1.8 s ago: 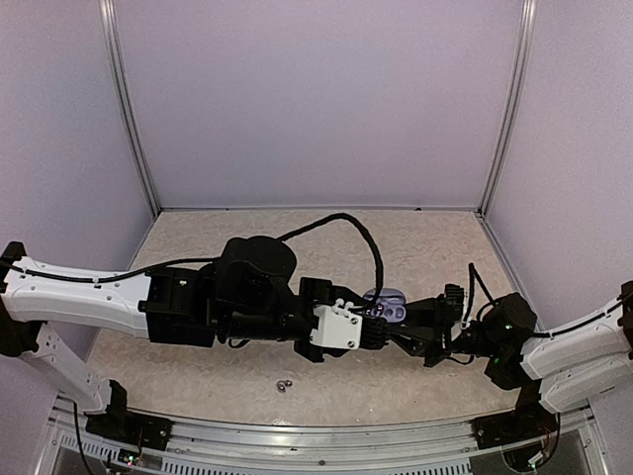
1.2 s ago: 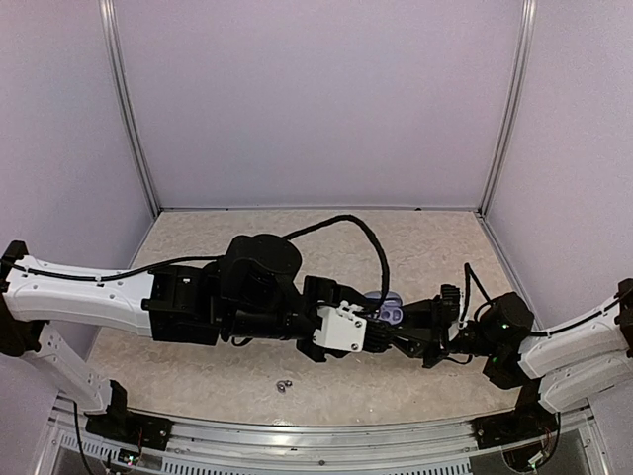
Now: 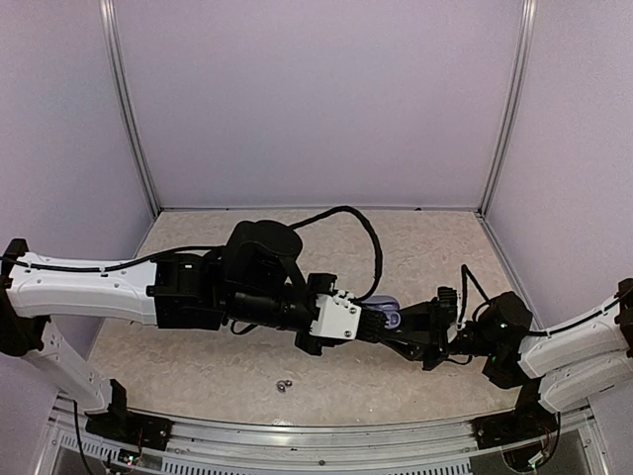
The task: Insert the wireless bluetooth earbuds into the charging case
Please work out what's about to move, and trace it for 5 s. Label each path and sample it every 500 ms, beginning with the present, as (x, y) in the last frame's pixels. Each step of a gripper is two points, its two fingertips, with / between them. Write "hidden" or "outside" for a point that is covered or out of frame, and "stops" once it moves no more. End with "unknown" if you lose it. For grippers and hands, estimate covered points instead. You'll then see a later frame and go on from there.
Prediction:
purple charging case: (379, 313) (380, 314) (380, 315) (379, 317) (381, 314) (381, 313) (385, 307) (390, 305) (392, 308) (396, 306) (401, 305)
shiny purple earbud: hidden hidden hidden hidden (371, 319) (370, 319) (374, 313) (379, 310) (381, 314) (385, 312) (390, 310)
robot's left gripper: (375, 316)/(373, 330) (373, 314)/(372, 324) (373, 316)/(371, 324) (375, 320)/(374, 327) (380, 310)/(378, 328) (362, 278)/(363, 305) (302, 283)/(313, 313) (265, 336)/(278, 343) (260, 370)/(269, 373) (279, 390)/(283, 393) (324, 361)/(327, 364)
robot's right gripper: (377, 335)/(377, 321) (379, 336)/(379, 321) (379, 337)/(379, 322) (377, 341)/(377, 325) (379, 334)/(380, 319) (378, 334)/(379, 319) (383, 327)/(384, 312) (389, 325)/(391, 310) (392, 326)/(393, 312) (394, 326)/(396, 312) (398, 324)/(401, 310)

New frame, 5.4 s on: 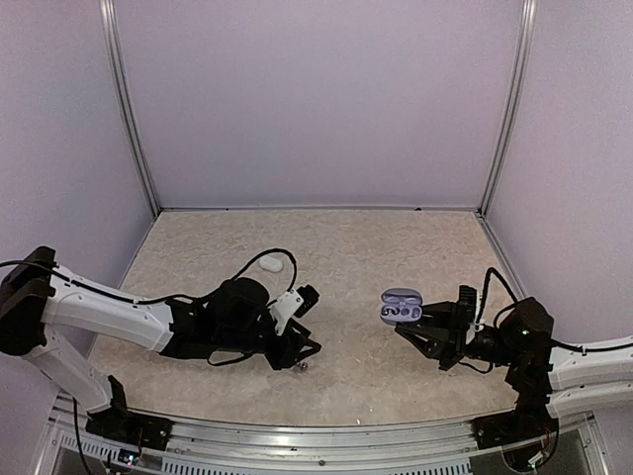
purple charging case: (402, 307) (396, 312) (398, 310) (399, 308) (401, 307) (404, 306) (397, 309) (383, 316) (368, 323) (353, 330) (348, 331)
shiny purple earbud: (391, 312) (385, 317) (387, 315) (388, 313) (390, 312) (394, 310) (387, 314) (374, 321) (359, 328) (344, 335) hidden
shiny purple earbud: (301, 366) (301, 366) (301, 366) (300, 367) (302, 360) (303, 360) (304, 355) (318, 344) (335, 340) (353, 337) (355, 335)
robot's left gripper: (308, 335)/(319, 349) (290, 348)/(297, 368) (297, 353)/(300, 371) (296, 357)/(297, 374) (299, 351)/(301, 369) (303, 355)/(304, 369) (300, 353)/(300, 363) (330, 330)/(330, 342) (348, 328)/(346, 343) (353, 333)/(350, 348) (353, 328)/(351, 343)
robot's right gripper: (398, 325)/(401, 312) (394, 330)/(396, 316) (395, 328)/(397, 315) (396, 327)/(399, 313) (397, 325)/(400, 312) (401, 324)/(404, 311) (397, 326)/(400, 313) (381, 337)/(384, 325) (364, 337)/(366, 325) (352, 345)/(354, 333) (347, 349)/(348, 337)

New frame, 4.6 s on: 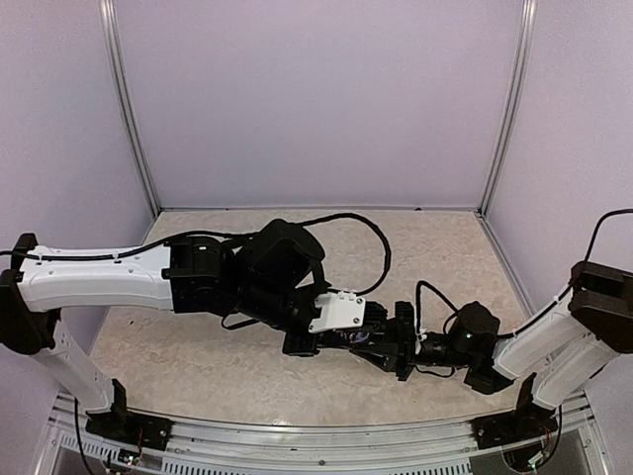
purple charging case: (351, 331) (348, 331) (347, 330) (347, 328) (348, 325) (348, 322) (351, 320) (353, 317) (355, 314) (357, 312) (358, 310)
shiny purple earbud: (342, 335) hidden hidden hidden hidden hidden hidden hidden hidden hidden (348, 314)
shiny purple earbud: (355, 336) (355, 335) (353, 334) (351, 333) (353, 328) (355, 324) (356, 321) (357, 317) (358, 314) (358, 310) (359, 308)
robot's left gripper: (353, 332)/(351, 346) (354, 328)/(352, 343) (359, 327)/(356, 344) (359, 325)/(356, 349) (362, 320)/(359, 342) (365, 315)/(362, 337) (370, 307)/(367, 332) (372, 301)/(369, 326) (383, 268)/(383, 294) (347, 235)/(353, 263) (339, 292)/(342, 313)
robot's right gripper: (351, 348)/(352, 335) (347, 350)/(348, 337) (346, 350)/(348, 337) (346, 348)/(348, 336) (347, 345)/(349, 333) (347, 343)/(349, 331) (349, 338)/(350, 326) (349, 335)/(351, 324) (345, 360)/(344, 347) (352, 346)/(352, 334) (356, 327)/(358, 316)

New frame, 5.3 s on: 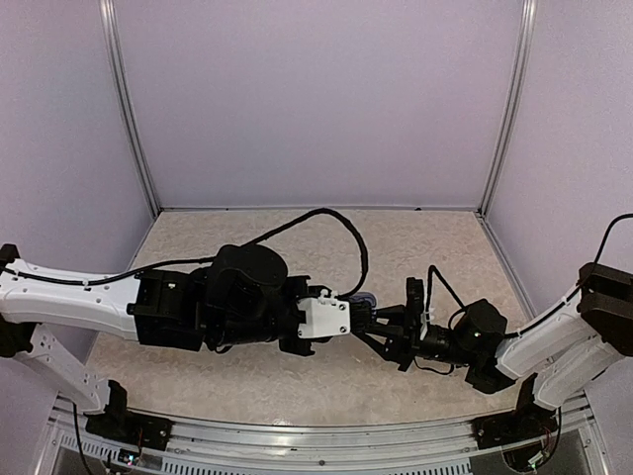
purple charging case: (357, 310) (357, 310) (357, 311) hidden hidden hidden (357, 317) (355, 324) (352, 331) (351, 336) (353, 341)
robot's left gripper: (346, 300)/(347, 319) (354, 303)/(355, 319) (358, 299)/(359, 314) (356, 300)/(357, 311) (361, 301)/(361, 303) (366, 310)/(366, 311) (362, 314)/(362, 316) (359, 323)/(359, 324) (358, 332)/(358, 333) (359, 340)/(359, 341) (361, 344)/(361, 345)
robot's right gripper: (355, 327)/(357, 316) (354, 328)/(357, 317) (354, 329)/(356, 318) (354, 329)/(357, 318) (354, 330)/(356, 318) (355, 331)/(357, 319) (355, 335)/(357, 322) (354, 346)/(355, 332) (352, 352)/(353, 338) (351, 357)/(352, 343) (355, 361)/(356, 348)

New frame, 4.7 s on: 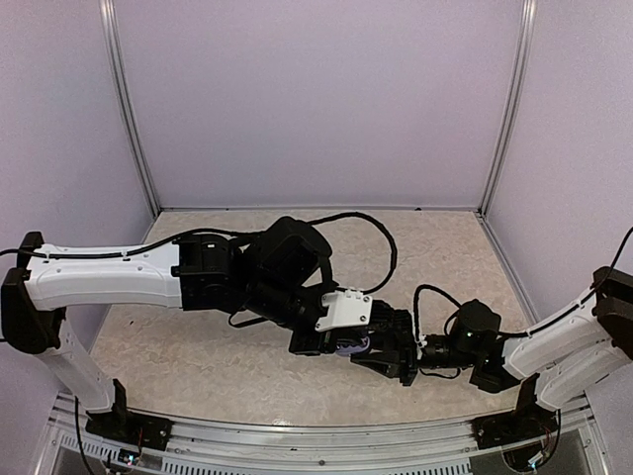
purple charging case: (351, 337) (354, 341) (355, 339) (357, 328) (356, 325) (353, 325) (351, 328) (351, 329) (351, 332) (351, 335) (351, 337)
robot's left gripper: (359, 341)/(359, 342) (361, 347)/(361, 348) (363, 338)/(362, 344) (360, 321)/(358, 339) (359, 318)/(358, 337) (360, 317)/(358, 337) (361, 322)/(361, 328) (361, 329)/(361, 331) (359, 339)/(359, 340) (359, 342)/(359, 343) (360, 334)/(359, 343)
robot's right gripper: (352, 358)/(352, 344) (356, 365)/(357, 352) (356, 359)/(357, 346) (356, 347)/(357, 332) (354, 344)/(355, 330) (351, 345)/(353, 330) (350, 349)/(351, 335) (350, 352)/(351, 337) (350, 357)/(350, 343) stops

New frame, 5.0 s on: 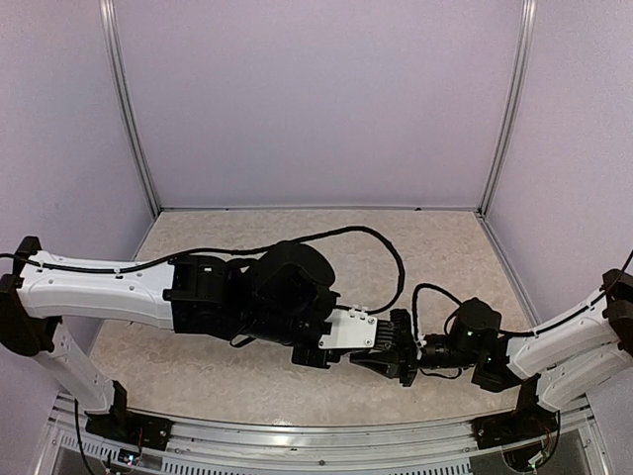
purple charging case: (351, 337) (354, 326) (354, 328) (354, 329) (355, 330) (355, 330) (353, 326) stops
robot's left gripper: (360, 335)/(359, 344) (357, 300)/(356, 336) (324, 264)/(332, 326) (350, 313)/(345, 372) (354, 322)/(350, 370) (351, 312)/(351, 357) (332, 274)/(339, 315) (346, 282)/(351, 321) (339, 277)/(346, 313) (341, 307)/(341, 320) (346, 318)/(346, 326)
robot's right gripper: (351, 358)/(352, 345) (353, 346)/(354, 332) (353, 349)/(354, 334) (353, 348)/(353, 333) (354, 352)/(353, 338) (355, 347)/(354, 334) (354, 342)/(353, 328) stops

